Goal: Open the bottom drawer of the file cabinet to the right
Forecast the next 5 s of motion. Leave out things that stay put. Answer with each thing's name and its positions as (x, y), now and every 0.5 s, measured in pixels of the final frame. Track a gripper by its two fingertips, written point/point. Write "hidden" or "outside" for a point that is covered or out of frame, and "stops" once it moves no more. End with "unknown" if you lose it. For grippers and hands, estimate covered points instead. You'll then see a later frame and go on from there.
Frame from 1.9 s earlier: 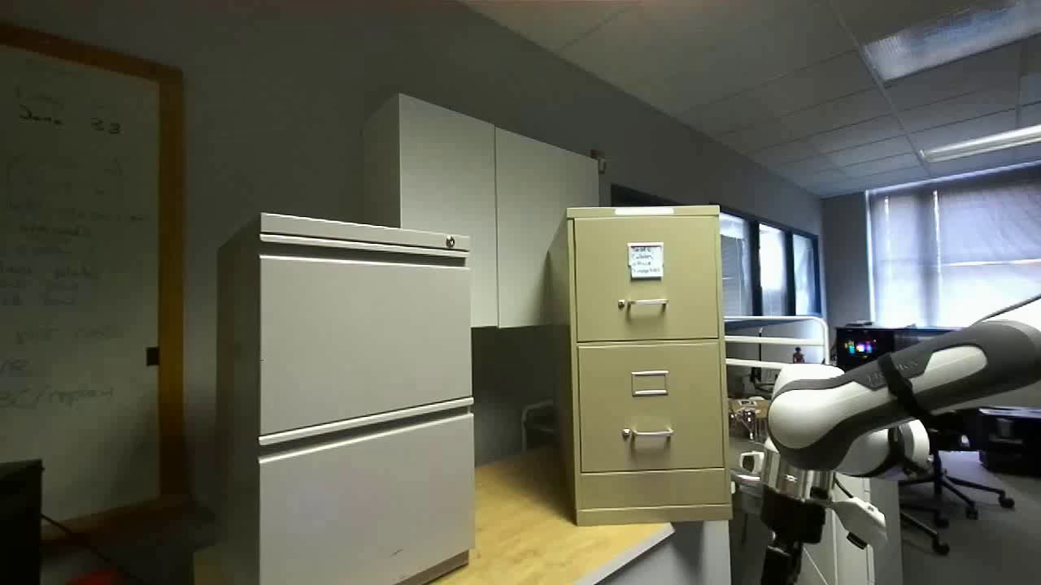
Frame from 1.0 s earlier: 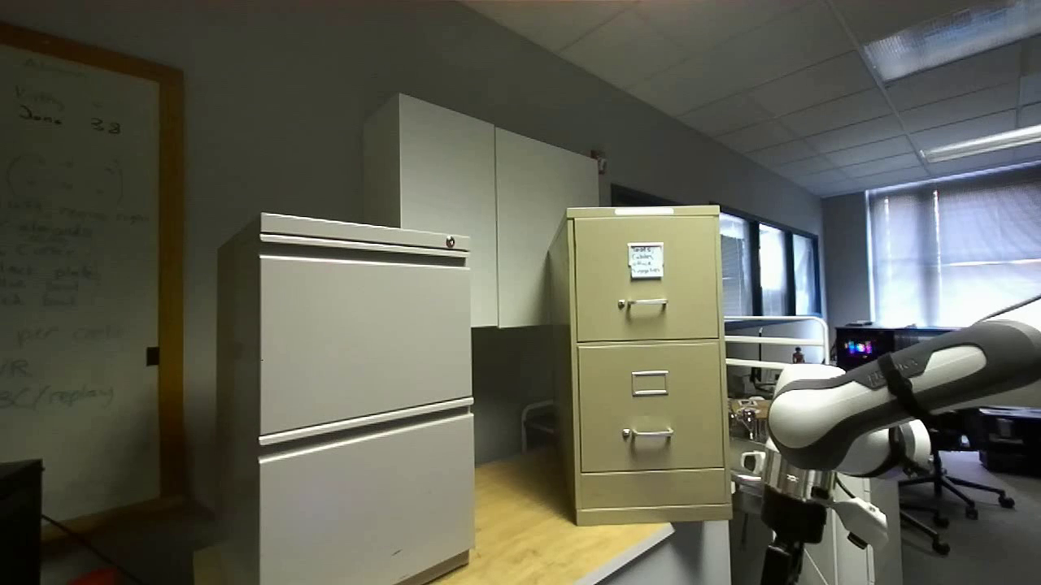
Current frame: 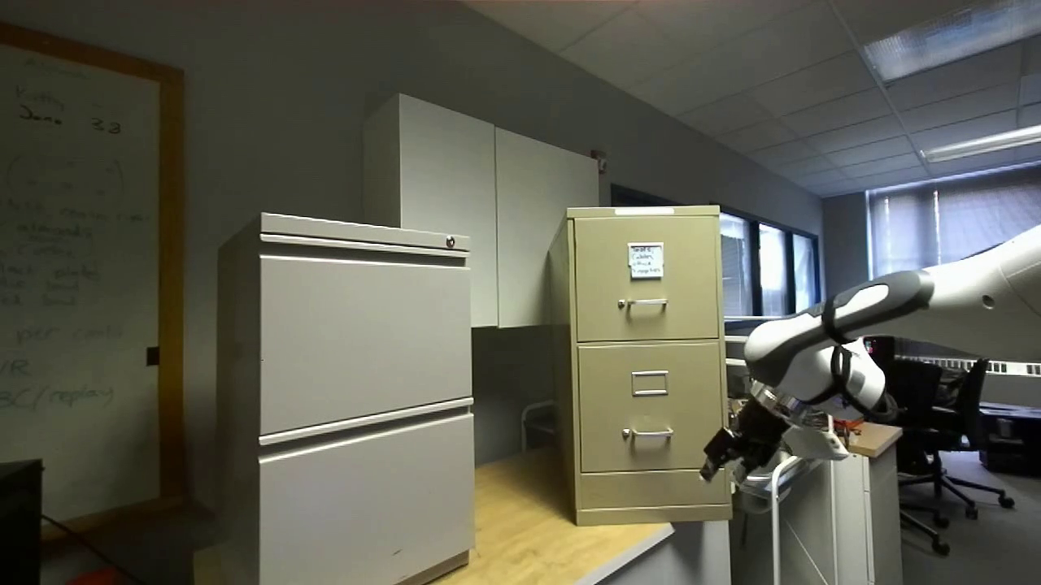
gripper: (735, 481)/(706, 479) (709, 435)/(678, 419) (691, 432)/(662, 413) (688, 437)/(659, 416) (691, 457)/(662, 436) (679, 441)/(666, 432) (653, 397)/(653, 397) (668, 413)/(652, 405) (702, 445)/(670, 428) stops

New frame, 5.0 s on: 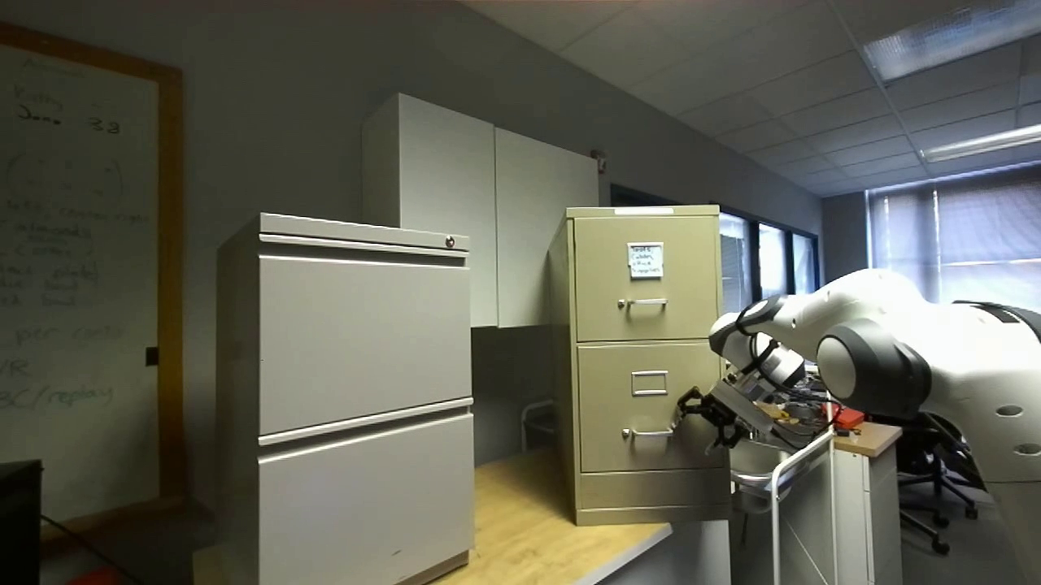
beige file cabinet drawer: (651, 406) (651, 406) (651, 406) (651, 406) (651, 406) (651, 406) (651, 407) (655, 410) (662, 416) (672, 426) (683, 436)
gripper: (708, 450)/(677, 425) (700, 449)/(670, 424) (694, 451)/(663, 428) (693, 458)/(662, 439) (676, 445)/(664, 437) (671, 442)/(664, 437) (671, 441)/(664, 437) (675, 444)/(668, 440) (684, 453)/(678, 448) (697, 465)/(690, 459) (713, 479)/(706, 474)

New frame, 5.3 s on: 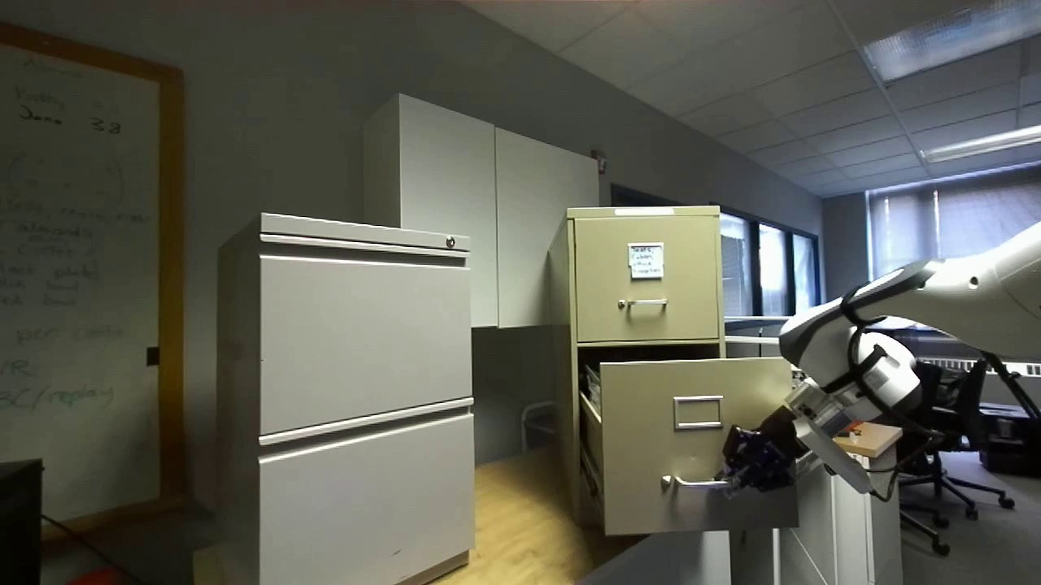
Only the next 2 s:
beige file cabinet drawer: (691, 444) (702, 452) (706, 455) stops
gripper: (726, 493)/(718, 485) (746, 510)/(732, 498) (749, 510)/(734, 498) (759, 513)/(742, 503) (766, 496)/(750, 491)

